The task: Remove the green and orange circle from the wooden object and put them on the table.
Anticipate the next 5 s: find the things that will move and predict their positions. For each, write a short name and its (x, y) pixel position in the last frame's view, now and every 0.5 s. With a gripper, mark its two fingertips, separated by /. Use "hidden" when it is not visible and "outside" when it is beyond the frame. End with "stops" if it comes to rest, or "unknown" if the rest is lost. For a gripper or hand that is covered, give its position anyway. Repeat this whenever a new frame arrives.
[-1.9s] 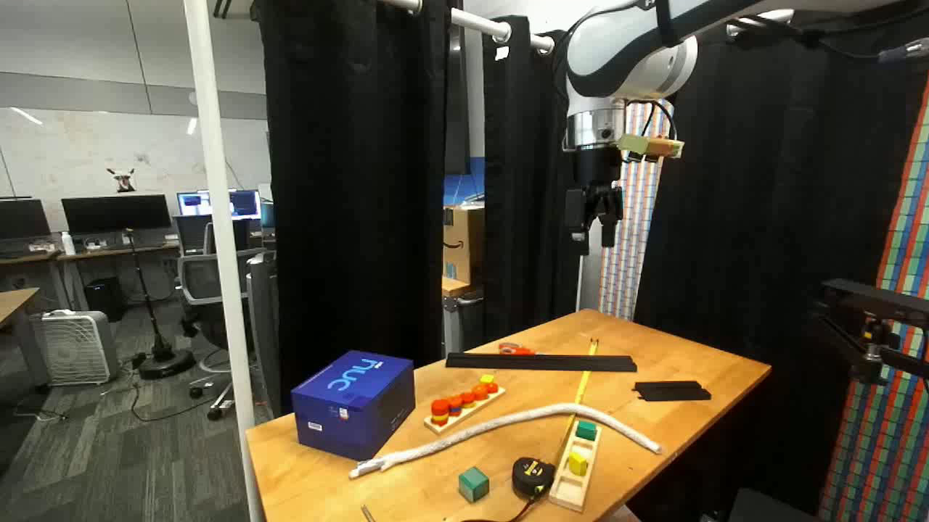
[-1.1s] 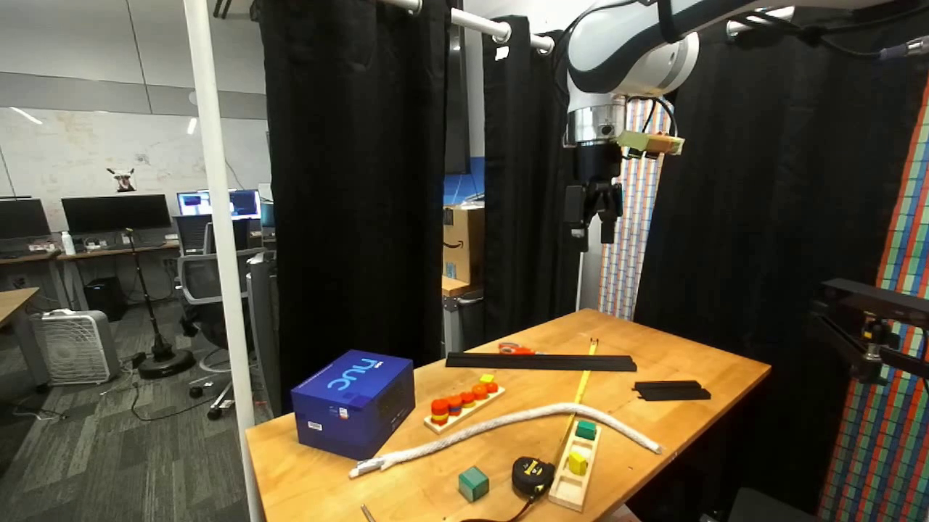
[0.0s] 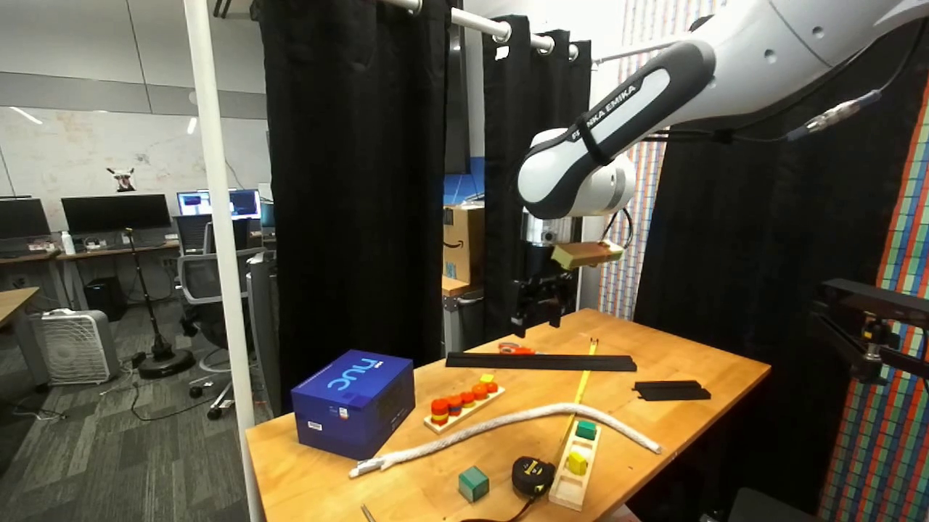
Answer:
gripper: (554, 326)/(522, 336) (523, 358)/(486, 366) (491, 370)/(452, 371) (477, 386)/(439, 386) (480, 384)/(444, 381) (473, 394)/(438, 387) (471, 399)/(437, 389) (476, 398)/(443, 388) (478, 402)/(445, 391) (475, 407)/(442, 397) (465, 410)/(444, 404)

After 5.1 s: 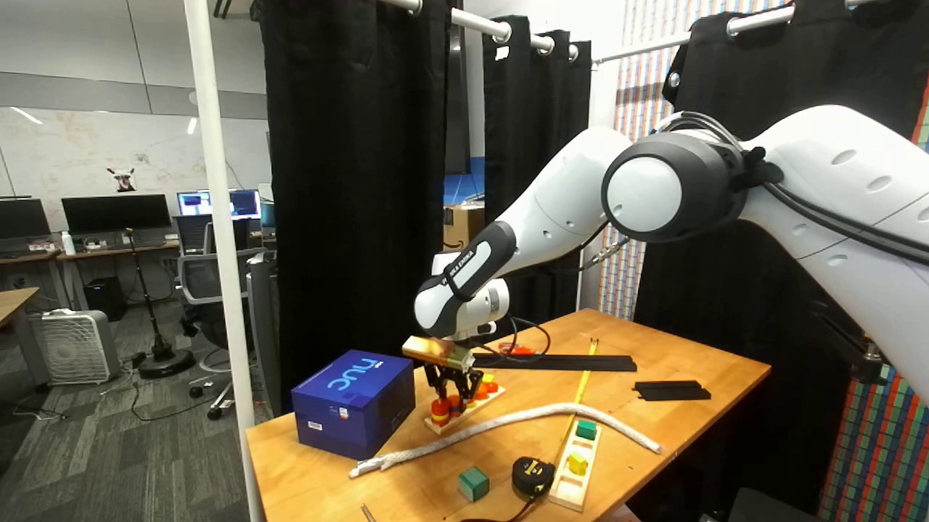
orange disc: (454, 402) (452, 402) (447, 399) (444, 390) (447, 373) (468, 356) (488, 351) (505, 360) (517, 367) (520, 375) (523, 384)
blue-green disc: (454, 407) (452, 407) (449, 406) (445, 397) (449, 380) (468, 363) (488, 358) (505, 365) (517, 372) (520, 381) (523, 389)
gripper: (464, 410)/(444, 404) (458, 409)/(443, 404) (454, 408)/(439, 403) (450, 401)/(435, 397) (456, 383)/(441, 379) (476, 363)/(461, 359) (496, 360)/(482, 355) (513, 368)/(499, 363) (525, 375)/(511, 370) (528, 384)/(513, 379) (531, 393)/(517, 387)

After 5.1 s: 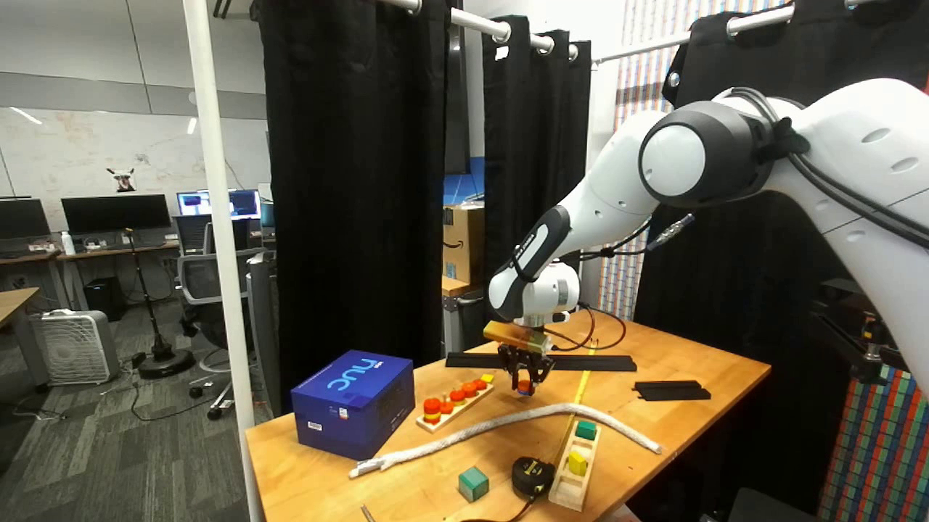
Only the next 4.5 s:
gripper: (532, 394)/(517, 389) (533, 397)/(519, 392) (540, 398)/(517, 391) (541, 395)/(508, 384) (514, 373)/(475, 369) (519, 340)/(471, 346) (576, 275)/(527, 289) (634, 217)/(593, 227) (653, 209)/(620, 214) (657, 217)/(629, 224)

